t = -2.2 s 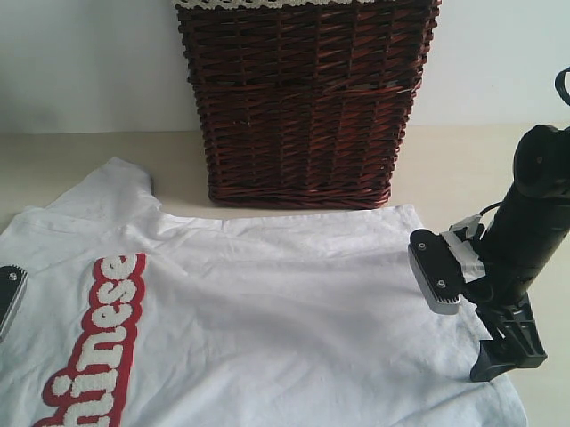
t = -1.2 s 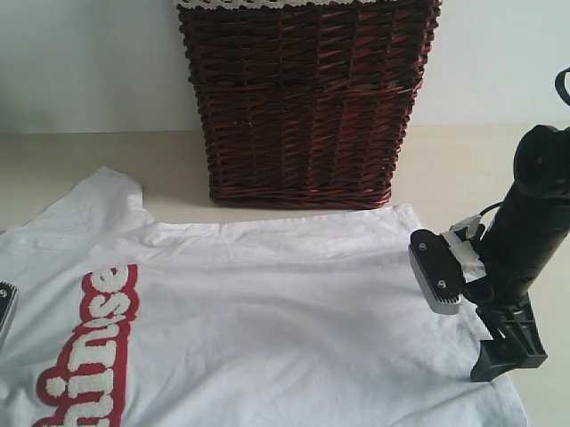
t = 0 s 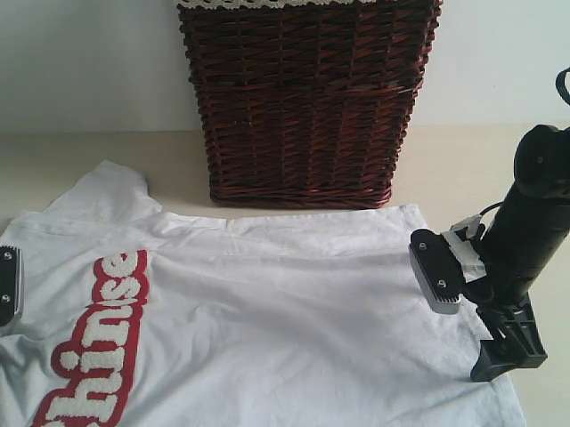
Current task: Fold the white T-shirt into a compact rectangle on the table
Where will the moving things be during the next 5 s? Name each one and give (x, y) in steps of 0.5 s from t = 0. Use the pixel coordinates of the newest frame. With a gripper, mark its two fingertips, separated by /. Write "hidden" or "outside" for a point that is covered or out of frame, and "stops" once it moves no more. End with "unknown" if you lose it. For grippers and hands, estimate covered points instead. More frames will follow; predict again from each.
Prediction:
white T-shirt with red lettering: (249, 325) (249, 325) (249, 325) (252, 325) (259, 323) (253, 311) (220, 278) (232, 199) (232, 141) (258, 254) (283, 369)
robot's right gripper: (477, 381)/(442, 304) (477, 381)/(441, 304) (476, 381)/(441, 304) (470, 360)/(453, 323) (473, 347)/(471, 343) (499, 275)/(498, 270) (493, 205)/(493, 200) (544, 120)/(544, 114) (568, 118)/outside outside outside

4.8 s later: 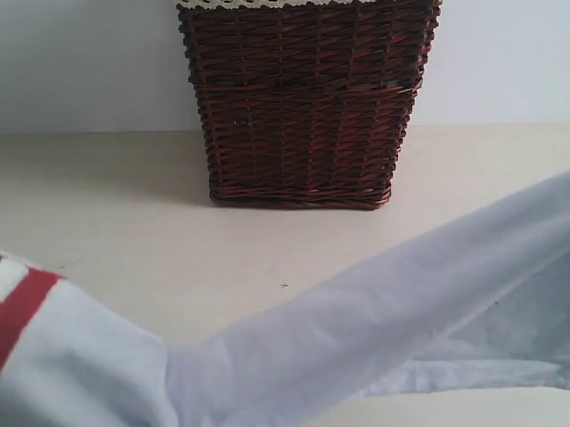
white T-shirt with red lettering: (281, 342) (285, 396) (285, 411) (285, 422) (282, 395) (271, 369) (261, 346) (231, 322) stops
robot's right gripper: outside outside outside outside outside outside (523, 250)/(525, 244) (484, 244)/(485, 239) (473, 236)/(492, 199) (500, 92)/(544, 42) outside

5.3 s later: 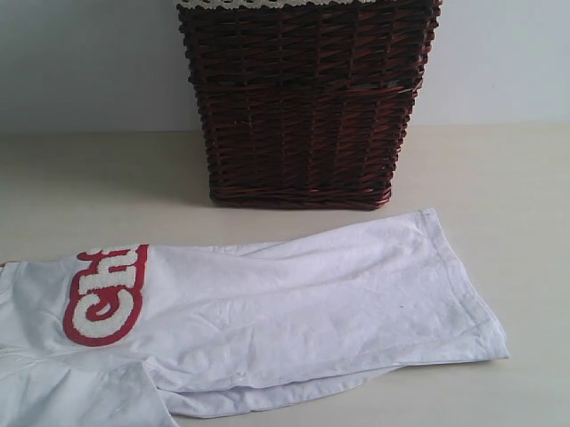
white T-shirt with red lettering: (233, 320) (233, 320) (233, 320) (233, 320) (233, 320) (237, 320) (240, 315) stops
robot's left gripper: outside outside outside outside (44, 294)/(44, 294) (67, 300)/(68, 301) (93, 269)/(93, 269) (74, 173)/(74, 173) (210, 277)/(210, 277) (267, 320)/(267, 320) (306, 349)/(306, 349)

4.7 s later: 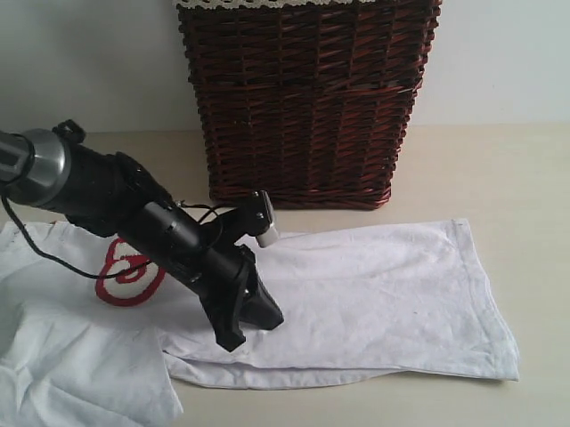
white T-shirt with red lettering: (242, 311) (242, 311) (242, 311) (268, 317) (280, 318) (287, 320) (292, 320) stops
robot's left gripper: (280, 324)/(280, 325) (337, 367)/(337, 367) (286, 323)/(286, 323) (320, 339)/(319, 340) (377, 289)/(377, 289) (145, 237)/(145, 238) (55, 365)/(55, 366) outside outside outside outside

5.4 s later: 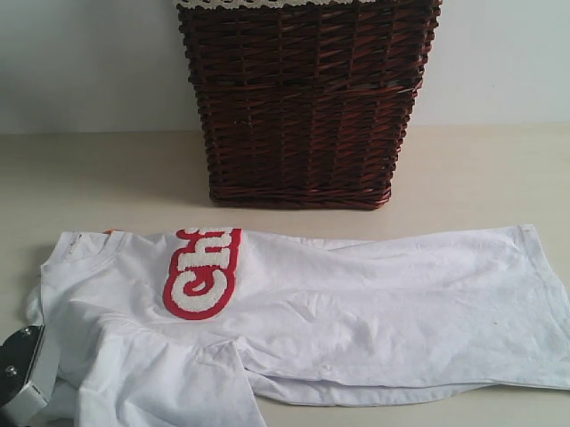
robot's left gripper: outside outside outside outside outside outside outside outside outside (138, 411)/(138, 413) (111, 295)/(112, 296)

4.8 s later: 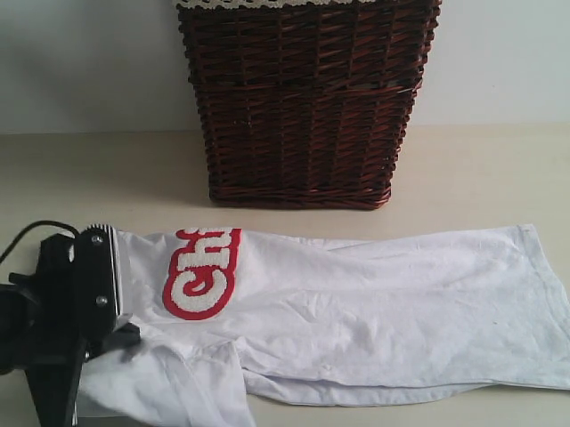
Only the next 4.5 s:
robot's left gripper: (136, 338)/(137, 340) (119, 261)/(119, 263) (133, 260)/(134, 261) (97, 250)/(98, 250) (82, 238)/(97, 250) (117, 216)/(132, 238) outside (63, 387)/outside (84, 389)/outside (95, 395)/(95, 397)

